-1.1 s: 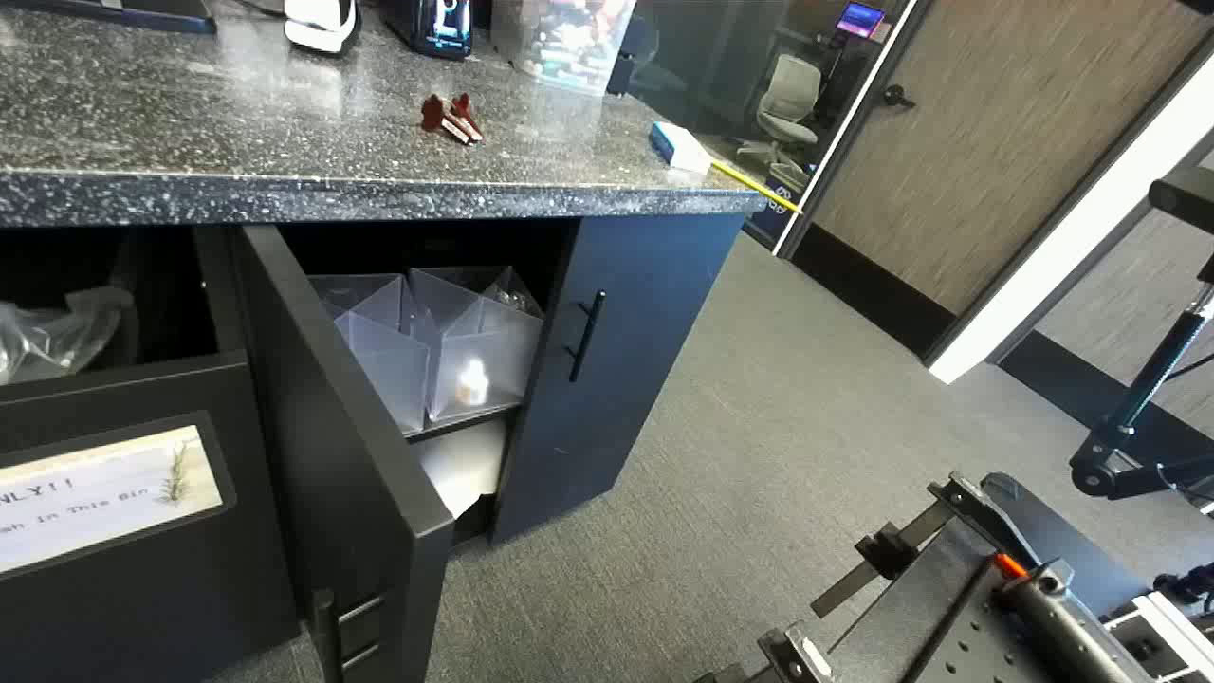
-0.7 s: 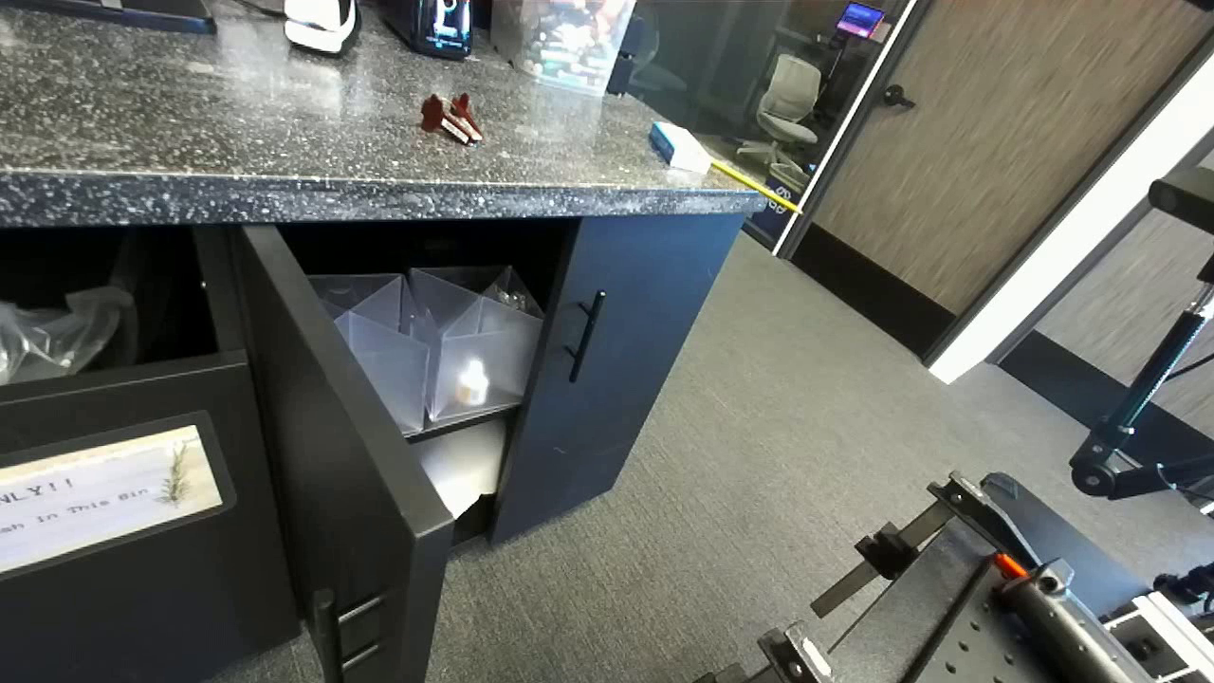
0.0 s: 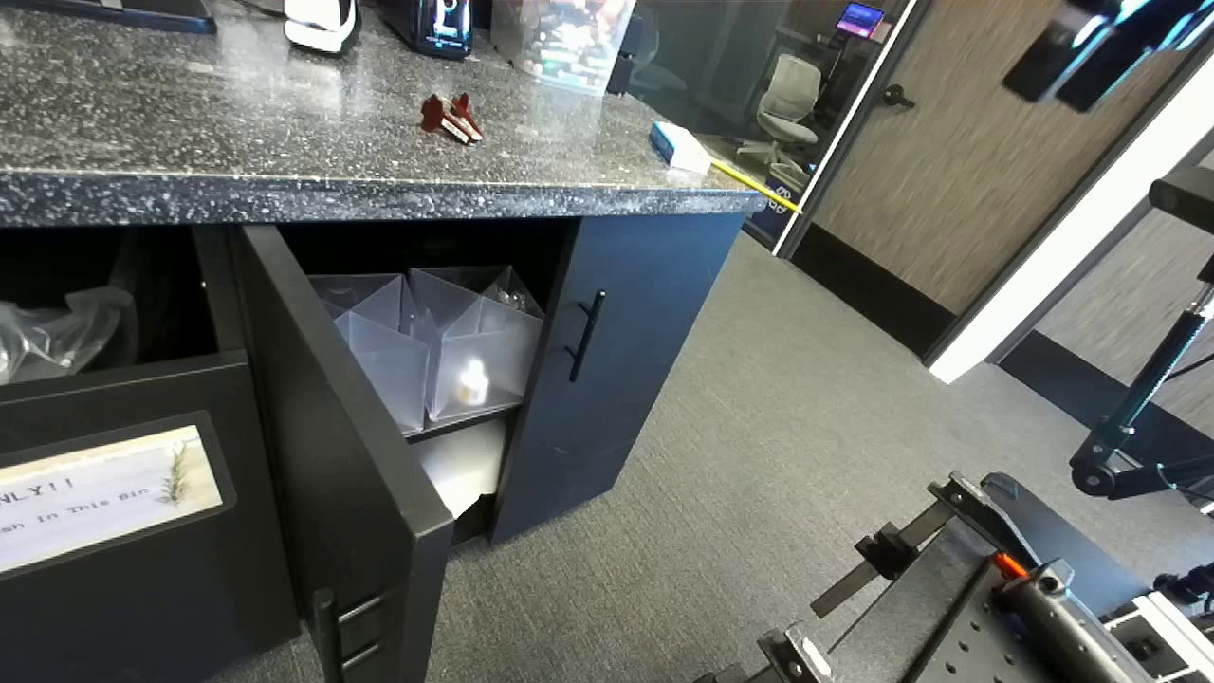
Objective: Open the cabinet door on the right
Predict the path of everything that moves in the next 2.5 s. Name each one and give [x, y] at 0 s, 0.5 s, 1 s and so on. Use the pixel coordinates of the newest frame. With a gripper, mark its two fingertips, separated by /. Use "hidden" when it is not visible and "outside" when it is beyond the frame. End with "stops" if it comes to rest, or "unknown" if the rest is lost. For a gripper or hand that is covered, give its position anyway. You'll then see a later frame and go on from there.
gripper: [1071, 106]/[1014, 99] [860, 250]/[800, 255] [739, 302]/[684, 310] [692, 315]/[639, 321] [650, 317]/[598, 323] [611, 325]/[572, 331]

